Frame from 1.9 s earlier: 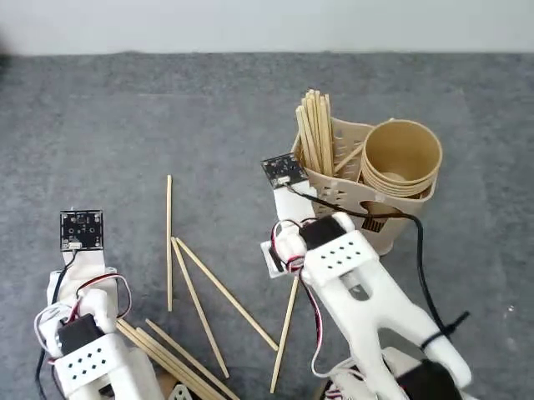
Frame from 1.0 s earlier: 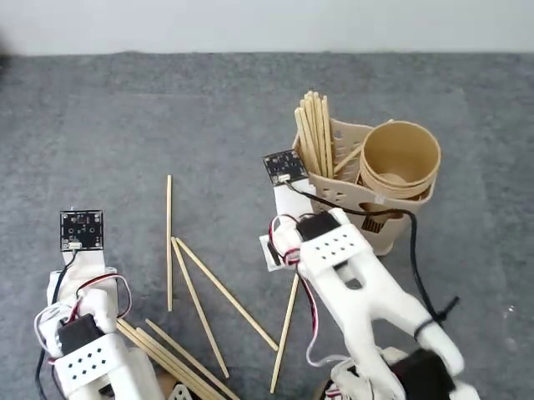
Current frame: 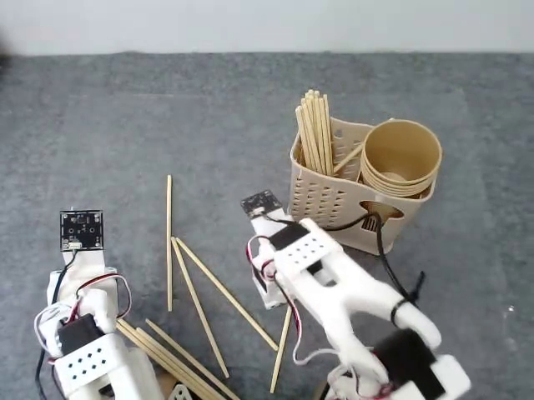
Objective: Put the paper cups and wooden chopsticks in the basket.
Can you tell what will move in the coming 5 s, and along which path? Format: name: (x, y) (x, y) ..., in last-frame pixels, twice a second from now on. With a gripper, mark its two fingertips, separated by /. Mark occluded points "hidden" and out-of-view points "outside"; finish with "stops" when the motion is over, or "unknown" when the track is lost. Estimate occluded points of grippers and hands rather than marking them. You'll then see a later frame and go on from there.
wooden chopstick: (287, 323) (285, 323) (283, 325) (288, 238) (292, 151) (302, 83) (331, 92) (314, 155) (308, 170) stops
left gripper: (90, 292)/(97, 292) (90, 292)/(97, 292) (90, 292)/(97, 292) (90, 292)/(97, 292) (90, 292)/(97, 292) (90, 292)/(97, 292) (90, 292)/(97, 292) (90, 292)/(97, 292) (90, 292)/(97, 292) (84, 293)/(91, 293) (76, 297)/(83, 296)
right gripper: (275, 296)/(298, 284) (272, 297)/(289, 288) (264, 296)/(270, 292) (274, 222)/(282, 218) (285, 148)/(293, 145) (298, 89)/(308, 86) (326, 90)/(336, 88) (322, 109)/(357, 98) (262, 205)/(297, 189) (217, 260)/(244, 242) (189, 292)/(213, 273)

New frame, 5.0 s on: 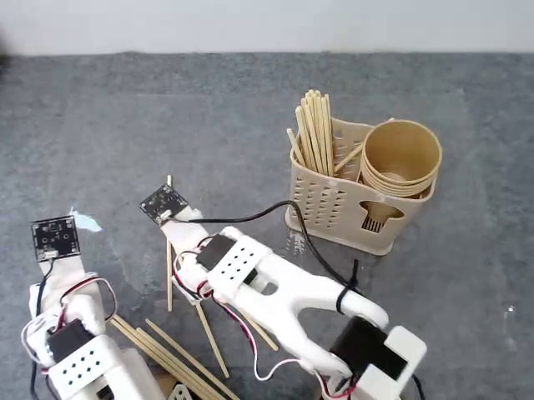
wooden chopstick: (227, 293) (227, 293) hidden hidden (222, 292) (245, 254) (285, 179) (324, 105) (342, 73) (345, 93) (348, 150)
wooden chopstick: (200, 307) (199, 308) (199, 312) (210, 304) (221, 293) (244, 254) (284, 180) (324, 105) (342, 73) (344, 93) (345, 150)
wooden chopstick: (169, 243) (169, 243) (169, 243) (151, 244) (140, 245) stops
right gripper: (189, 292)/(213, 273) (187, 302)/(210, 283) (192, 306)/(208, 292) (198, 295)/(208, 287) (205, 279)/(211, 274) (226, 237)/(234, 232) (271, 164)/(280, 160) (315, 91)/(325, 88) (335, 54)/(346, 52) (335, 62)/(350, 59) (329, 102)/(355, 95)

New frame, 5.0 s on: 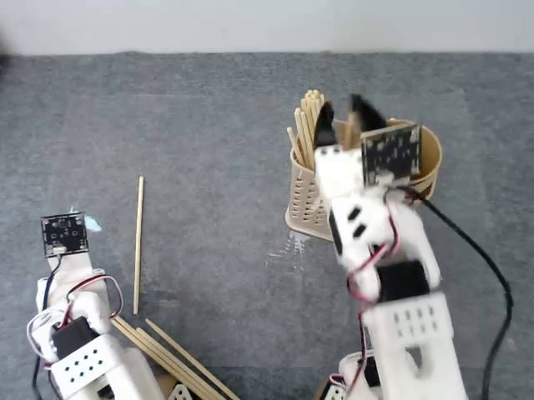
wooden chopstick: (348, 150) (343, 151) (338, 153) stops
wooden chopstick: (345, 150) (339, 151) (332, 152) stops
wooden chopstick: (139, 245) (139, 245) (139, 245) (139, 245) (139, 245) (139, 245) hidden (130, 210) (162, 175) (209, 134) (253, 106)
left gripper: (81, 294)/(88, 293) (88, 280)/(99, 280) (94, 265)/(110, 266) (98, 229)/(120, 233) (117, 203)/(141, 209) (127, 205)/(151, 211) (133, 208)/(147, 212) (135, 191)/(143, 193) (163, 154)/(171, 156) (207, 116)/(216, 117) (250, 78)/(259, 80)
right gripper: (329, 102)/(355, 95) (318, 155)/(336, 150) (307, 208)/(318, 205) (300, 240)/(307, 238) (302, 243)/(309, 241) (299, 245)/(306, 242) (298, 245)/(305, 242) (298, 245)/(305, 242) (304, 242)/(311, 240) (326, 245)/(332, 243) (354, 254)/(361, 252)

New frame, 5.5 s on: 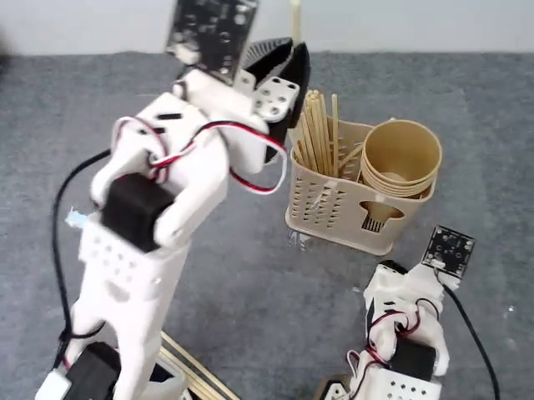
wooden chopstick: (296, 78) (325, 115) hidden (310, 178) stops
left gripper: (293, 41)/(303, 42) (326, 81)/(336, 83) (324, 93)/(354, 108) (238, 116)/(274, 130) (176, 188)/(208, 197) (115, 260)/(142, 264) (90, 291)/(128, 290) (100, 302)/(142, 298) (115, 318)/(152, 315) (124, 323)/(157, 318) (125, 323)/(149, 317)
right gripper: (382, 262)/(389, 261) (388, 270)/(395, 269) stops

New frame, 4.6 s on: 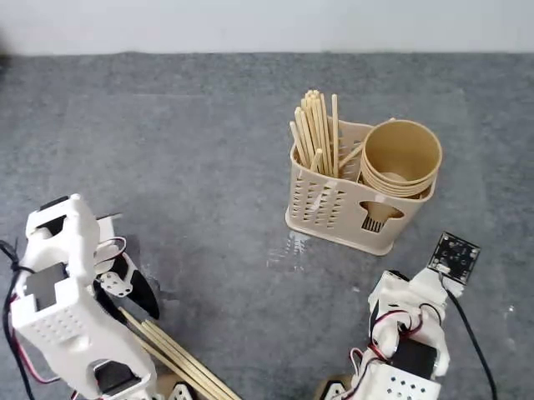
wooden chopstick: (201, 367) (204, 367) (211, 360) stops
wooden chopstick: (174, 357) (173, 357) (164, 358) (150, 323) stops
wooden chopstick: (169, 365) (169, 365) (154, 364) (144, 367) stops
left gripper: (125, 323)/(158, 318) (125, 323)/(147, 317) (125, 317)/(134, 316) (105, 259)/(112, 259) (83, 251)/(90, 250) (61, 242)/(67, 241) (42, 253)/(49, 251) (27, 266)/(33, 263) (10, 287)/(16, 283) (1, 296)/(7, 291) (0, 296)/(6, 291)
right gripper: (387, 272)/(394, 271) (387, 272)/(394, 271) (387, 272)/(394, 271) (387, 272)/(394, 271) (373, 259)/(380, 258) (359, 247)/(366, 245) (315, 251)/(322, 248) (257, 285)/(263, 280) (209, 329)/(215, 322) (182, 376)/(189, 365) (175, 388)/(185, 372)

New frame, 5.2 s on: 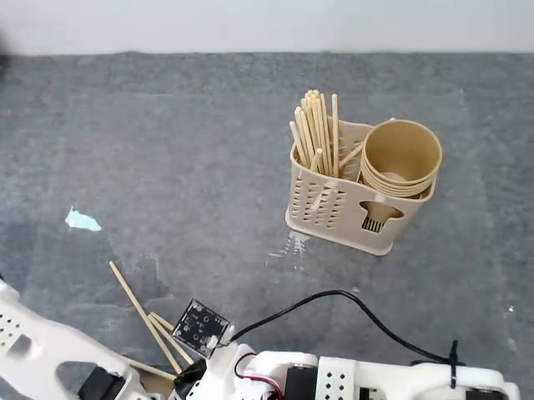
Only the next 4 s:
wooden chopstick: (199, 368) (199, 368) (199, 368) (199, 368) (201, 363) (208, 351) (208, 349) hidden hidden
wooden chopstick: (144, 367) (144, 367) (144, 367) (144, 367) (140, 367) (129, 365) stops
right gripper: (175, 384)/(187, 367) (189, 386)/(206, 365) (190, 388)/(208, 366) (190, 390)/(209, 368) (195, 383)/(214, 363) (209, 362)/(224, 348) (208, 354)/(221, 342) (201, 359)/(214, 347) (190, 373)/(204, 358)

